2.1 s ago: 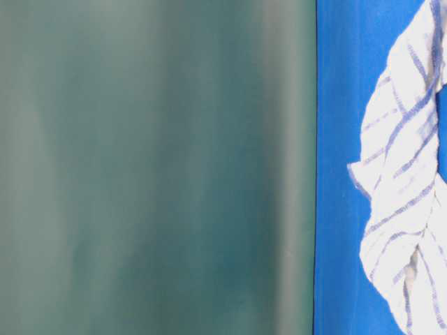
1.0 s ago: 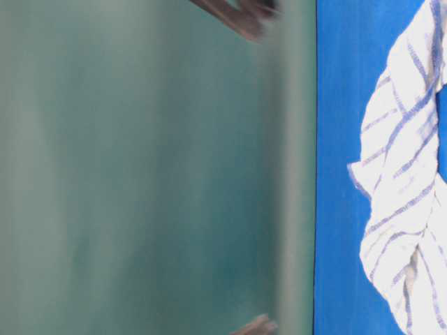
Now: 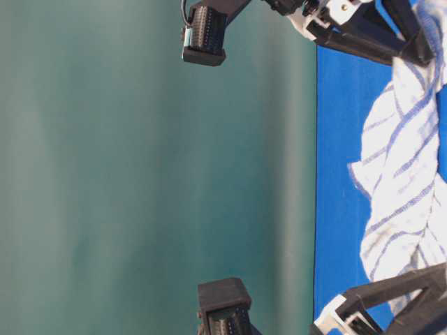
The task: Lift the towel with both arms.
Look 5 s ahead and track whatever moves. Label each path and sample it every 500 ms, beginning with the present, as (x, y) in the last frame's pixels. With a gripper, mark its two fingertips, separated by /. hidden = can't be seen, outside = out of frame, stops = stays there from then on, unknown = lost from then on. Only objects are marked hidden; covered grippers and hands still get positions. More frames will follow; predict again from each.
white towel with blue stripes: (409, 181) (394, 177) (292, 176) (125, 177) (79, 183) (268, 155) (405, 133) (405, 133) (405, 133) (405, 137) (406, 143)
left gripper: (446, 267)/(446, 290) (405, 282)/(413, 285) (240, 297)/(245, 304) (60, 307)/(64, 314) (3, 302)/(5, 309) (17, 297)/(27, 304) (118, 275)/(129, 288) (289, 248)/(313, 264) (404, 244)/(435, 258) (424, 249)/(436, 265) (403, 253)/(409, 260)
right gripper: (421, 61)/(430, 59) (385, 68)/(391, 65) (221, 81)/(227, 78) (58, 75)/(64, 72) (6, 73)/(12, 68) (24, 75)/(30, 70) (137, 78)/(147, 69) (303, 77)/(324, 65) (409, 73)/(436, 63) (420, 80)/(436, 69) (402, 87)/(408, 82)

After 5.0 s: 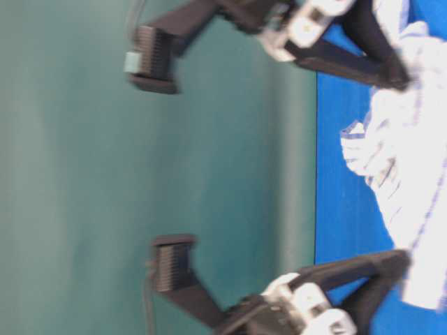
white towel with blue stripes: (407, 143) (290, 148) (168, 162) (115, 167) (258, 140) (371, 127) (385, 134) (388, 136) (388, 136) (388, 135) (369, 128)
left gripper: (403, 253)/(409, 260) (207, 273)/(213, 279) outside outside outside outside (163, 226)/(171, 232) (289, 197)/(319, 200) (367, 177)/(409, 175) (397, 173)/(420, 174) (353, 185)/(358, 189)
right gripper: (402, 87)/(408, 82) (189, 110)/(195, 106) outside outside outside outside (172, 70)/(181, 59) (313, 45)/(334, 35) (415, 34)/(430, 22) (443, 34)/(446, 27) (368, 51)/(373, 47)

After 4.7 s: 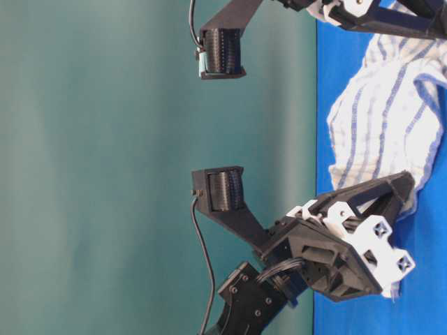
white towel with blue stripes: (388, 134) (355, 124) (265, 129) (159, 137) (105, 146) (249, 160) (393, 174) stops
left gripper: (407, 174)/(412, 178) (312, 193)/(316, 198) outside outside outside outside outside (137, 262)/(154, 278) (301, 252)/(341, 274) (405, 242)/(438, 269) (435, 246)/(446, 256)
right gripper: (443, 36)/(446, 33) (311, 63)/(317, 59) outside outside outside outside outside (127, 99)/(135, 93) (293, 91)/(314, 85) (392, 87)/(426, 84) (411, 93)/(425, 89)

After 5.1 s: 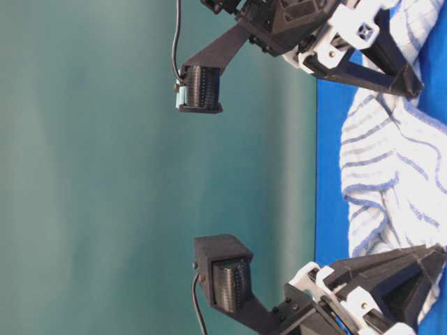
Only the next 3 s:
white towel with blue stripes: (395, 174) (379, 164) (283, 185) (179, 199) (135, 194) (126, 190) (299, 178)
left gripper: (439, 248)/(446, 253) (355, 265)/(360, 272) (141, 286)/(144, 294) outside outside outside outside
right gripper: (413, 95)/(421, 90) (347, 109)/(354, 104) (157, 125)/(163, 121) outside outside outside outside

